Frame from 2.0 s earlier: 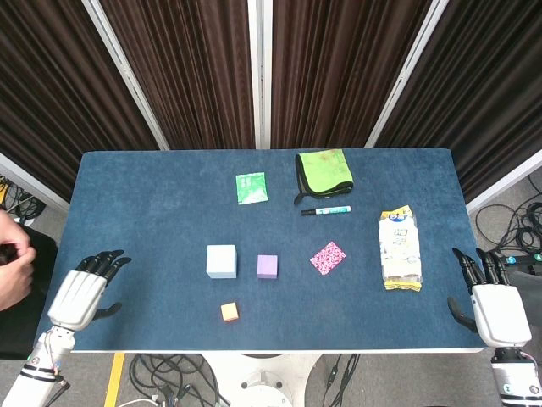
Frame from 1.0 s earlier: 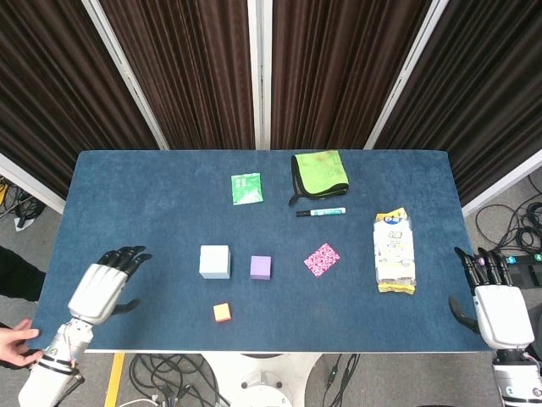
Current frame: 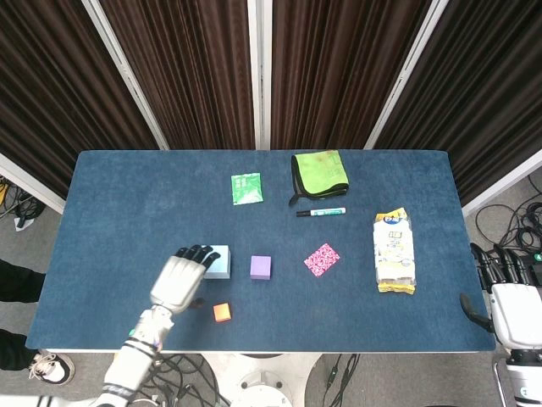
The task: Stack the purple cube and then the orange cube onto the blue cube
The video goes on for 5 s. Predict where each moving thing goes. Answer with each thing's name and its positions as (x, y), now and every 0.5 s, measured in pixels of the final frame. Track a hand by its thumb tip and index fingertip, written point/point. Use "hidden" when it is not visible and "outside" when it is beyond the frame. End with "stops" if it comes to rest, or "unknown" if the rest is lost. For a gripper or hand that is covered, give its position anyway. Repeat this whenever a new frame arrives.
purple cube: (261, 267) (261, 267) (261, 267) (261, 267) (261, 267) (262, 266) (264, 260) (262, 245) (235, 244) (222, 251) (216, 252)
left robot hand: (203, 300)/(219, 255) (240, 293)/(257, 249) (252, 285)/(265, 246) (256, 280)/(269, 242) (258, 280)/(271, 242) (259, 278)/(271, 244) (260, 273)/(270, 239) (261, 259)/(266, 224) (233, 259)/(240, 222) (220, 265)/(232, 230) (215, 265)/(226, 231)
right robot hand: (462, 294)/(472, 243) (467, 293)/(479, 242) (471, 294)/(485, 242) (468, 294)/(481, 242) (470, 293)/(483, 242) (470, 293)/(483, 241) (468, 292)/(481, 241) (462, 292)/(473, 242) (460, 292)/(470, 242) stops

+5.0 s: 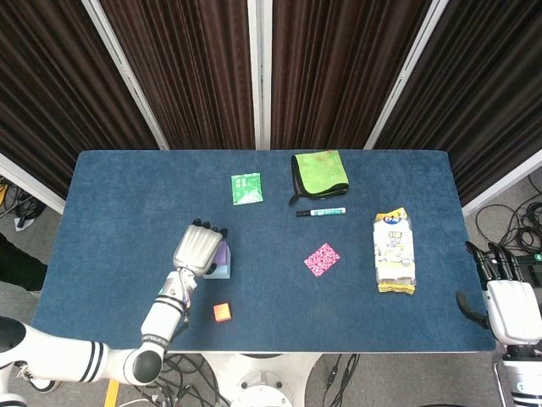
left robot hand: (215, 265)/(226, 231) (215, 266)/(227, 232) (214, 268)/(225, 234) (213, 271)/(225, 237) (210, 273)/(226, 228) (184, 268)/(199, 220) (148, 281)/(159, 238) (149, 306)/(160, 276) (176, 325)/(190, 297) (197, 331)/(210, 300) (203, 328)/(220, 293)

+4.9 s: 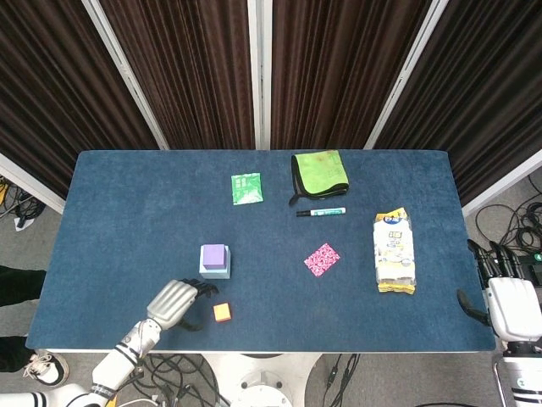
left robot hand: (202, 327)/(218, 292) (209, 331)/(226, 297) (204, 325)/(222, 294) (191, 327)/(213, 301) (207, 328)/(231, 328) (215, 324)/(243, 322) (218, 322)/(250, 324) (218, 321)/(251, 322) (213, 318)/(243, 322) stops

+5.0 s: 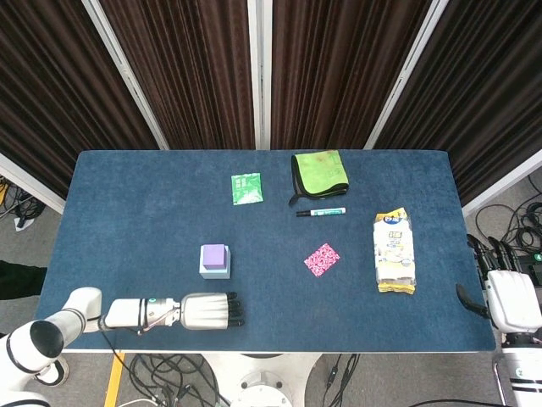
orange cube: hidden hidden hidden hidden hidden (172, 240) (180, 228) (176, 222) hidden hidden hidden
left robot hand: (213, 315)/(243, 322) (212, 315)/(241, 322) (206, 313)/(235, 319) (184, 301)/(212, 300) (162, 268)/(188, 259) (170, 251)/(195, 226) (180, 239)/(201, 211) (181, 231)/(195, 198) (179, 243)/(187, 208) (196, 250)/(204, 214) (213, 258)/(220, 221)

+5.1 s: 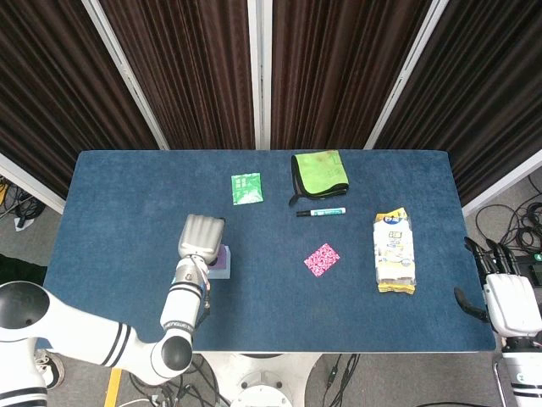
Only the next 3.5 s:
left robot hand: (216, 259)/(224, 222) (221, 261)/(229, 224) (225, 265)/(242, 230) (222, 264)/(237, 228) (219, 265)/(234, 226) (220, 268)/(235, 225) (191, 249)/(199, 209) (157, 231)/(168, 179)

